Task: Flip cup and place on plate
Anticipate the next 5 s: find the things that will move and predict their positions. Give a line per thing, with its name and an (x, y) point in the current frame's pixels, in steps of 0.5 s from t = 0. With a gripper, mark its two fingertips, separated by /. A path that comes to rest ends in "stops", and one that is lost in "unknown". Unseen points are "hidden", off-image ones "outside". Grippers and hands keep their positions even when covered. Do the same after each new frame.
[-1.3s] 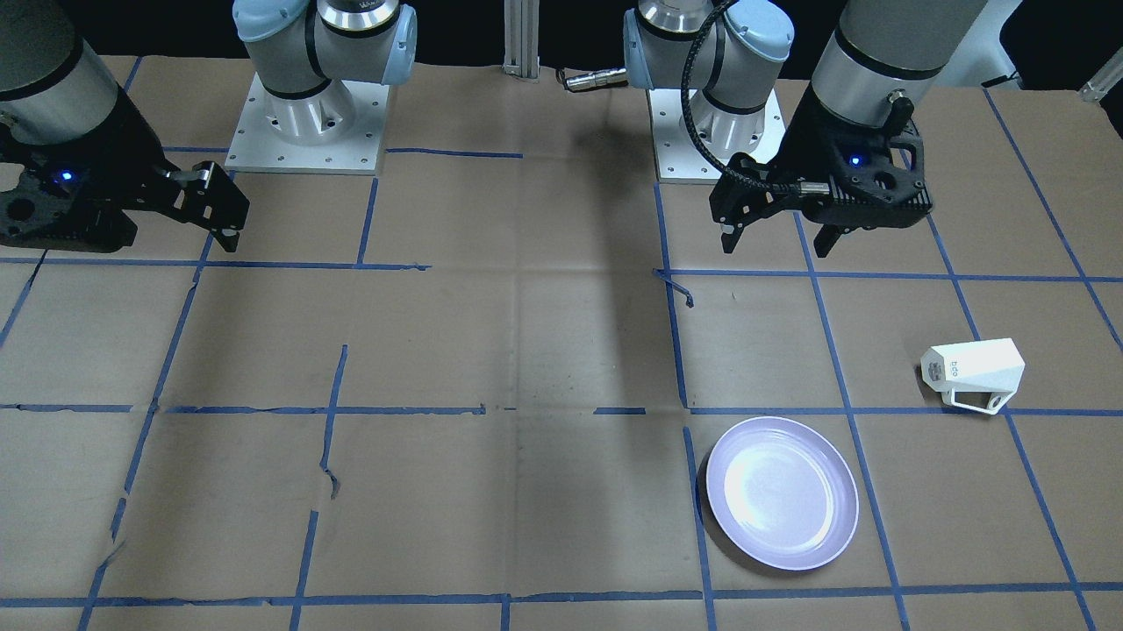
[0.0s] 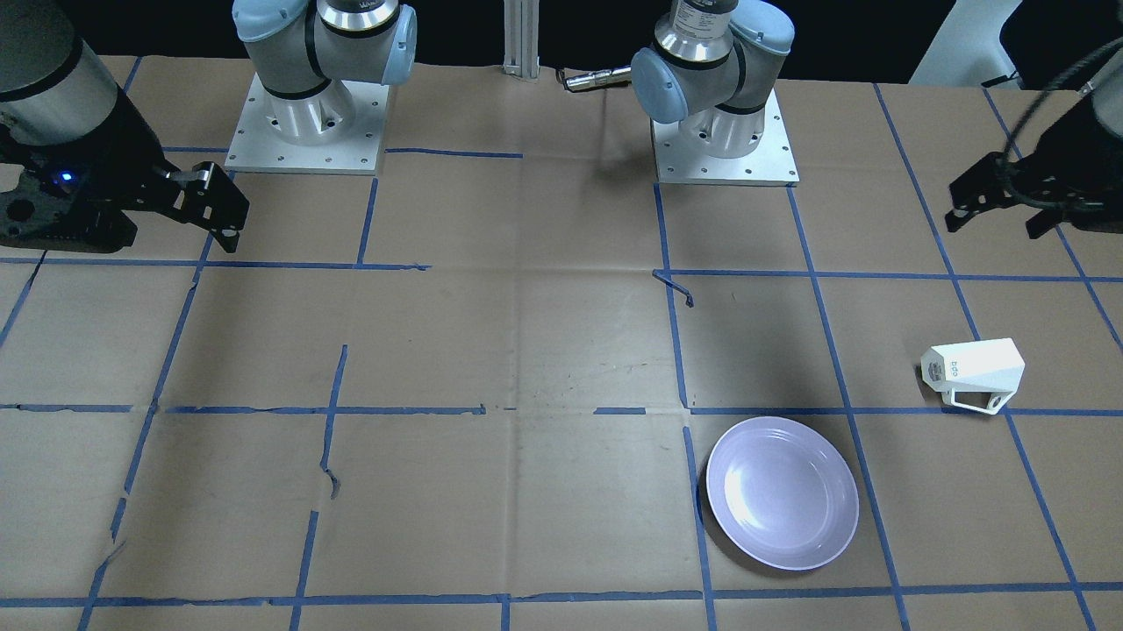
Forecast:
white faceted cup with handle: (972, 372) (972, 372) (972, 372) (972, 372) (972, 372) (976, 369) (988, 359) (1001, 348) (977, 363) (888, 427) (810, 493)
robot's left gripper: (1010, 236)/(935, 231) (1086, 271)/(1026, 265) (1072, 330)/(1032, 320) (1030, 373)/(1000, 354) (1006, 372)/(982, 354) (988, 361)/(973, 347) (994, 340)/(993, 339) (1005, 317)/(1004, 316) (957, 327)/(954, 326) (865, 396)/(862, 395) (786, 460)/(783, 459)

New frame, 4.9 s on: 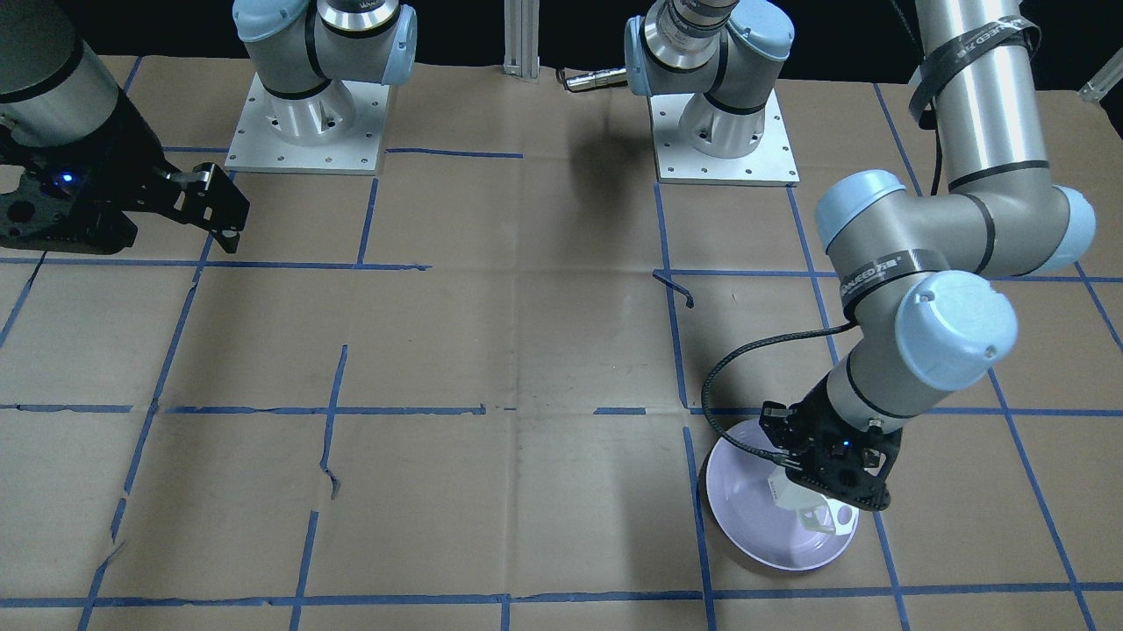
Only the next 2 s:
white faceted cup with handle: (811, 494) (805, 485) (799, 475) (793, 466) (793, 466)
robot's left gripper: (796, 455)/(794, 454) (772, 457)/(769, 456) (783, 453)/(751, 440) (813, 401)/(745, 386) (818, 292)/(736, 285)

